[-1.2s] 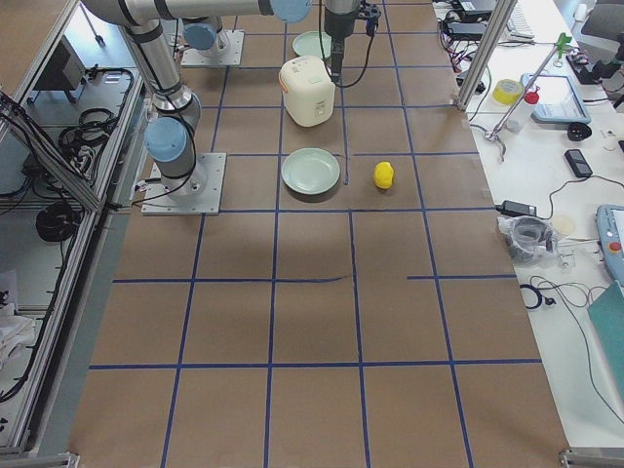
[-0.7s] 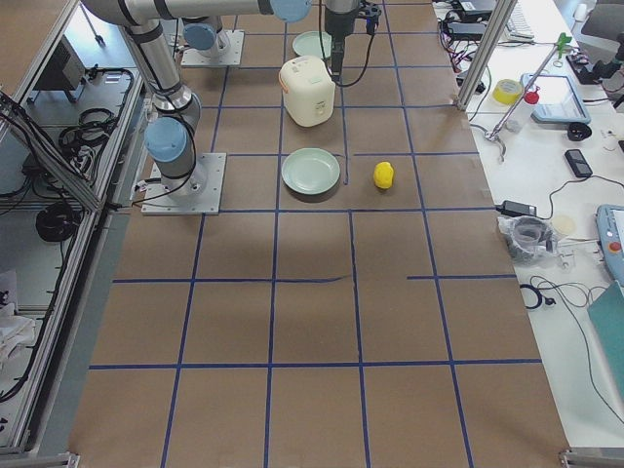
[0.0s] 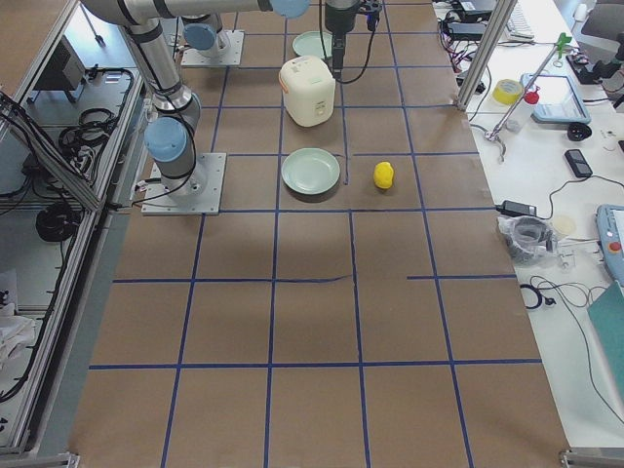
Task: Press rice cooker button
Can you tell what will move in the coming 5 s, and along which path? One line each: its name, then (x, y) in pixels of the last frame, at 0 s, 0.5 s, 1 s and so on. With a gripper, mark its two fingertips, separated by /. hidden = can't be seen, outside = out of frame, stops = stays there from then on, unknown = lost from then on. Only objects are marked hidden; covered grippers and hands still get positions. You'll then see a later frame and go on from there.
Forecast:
robot gripper: (336, 76)/(337, 74) (336, 77)/(337, 75) (336, 79)/(337, 77) (335, 75)/(336, 73) (332, 72)/(333, 70) (327, 72)/(328, 70) (323, 72)/(324, 70) (320, 73)/(321, 71) (319, 76)/(320, 74) stops

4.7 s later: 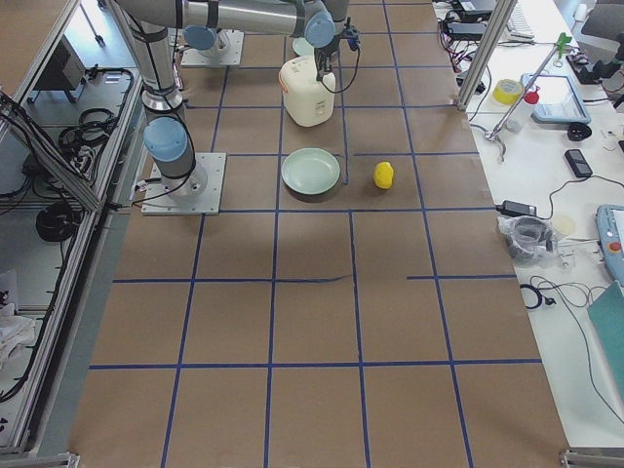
cream rice cooker lid: (305, 72) (305, 72) (305, 72) (305, 72) (305, 67) (304, 59) (301, 51) (298, 42) stops
robot gripper: (319, 80)/(320, 78) (319, 81)/(320, 79) (318, 81)/(319, 79) (317, 81)/(318, 79) (322, 73)/(323, 71) (330, 62)/(331, 60) (337, 59)/(338, 58) (345, 65)/(346, 63) (349, 69)/(350, 67) (349, 72)/(350, 70) (350, 75)/(351, 73)

